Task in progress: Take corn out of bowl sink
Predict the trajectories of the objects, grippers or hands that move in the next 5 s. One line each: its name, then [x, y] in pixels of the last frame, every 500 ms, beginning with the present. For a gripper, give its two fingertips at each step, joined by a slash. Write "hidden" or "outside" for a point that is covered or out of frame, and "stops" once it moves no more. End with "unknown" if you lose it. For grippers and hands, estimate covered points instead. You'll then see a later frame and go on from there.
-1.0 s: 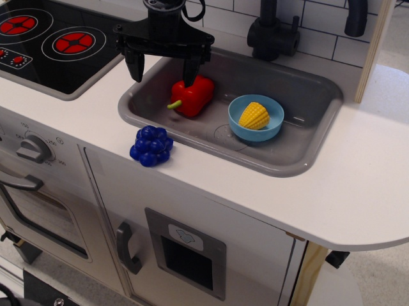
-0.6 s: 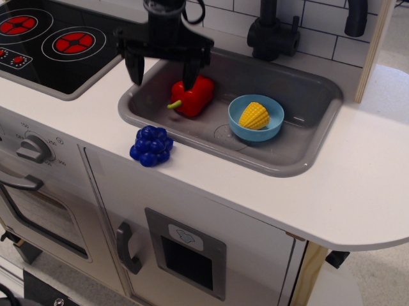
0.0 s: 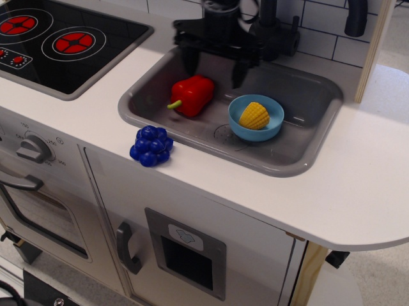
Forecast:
yellow toy corn: [254, 117] [254, 117] [254, 117] [254, 117] [256, 115] [262, 113] [257, 110] [250, 106] [243, 131] [246, 150] [250, 156]
black robot gripper: [190, 75]/[236, 88] [207, 79]/[249, 92] [219, 93]/[260, 106] [231, 107]/[272, 121] [237, 112]/[274, 124] [245, 115]/[278, 123] [240, 113]/[275, 120] [233, 110]/[269, 117] [227, 133]/[263, 142] [228, 151]/[263, 161] [227, 145]/[266, 154]

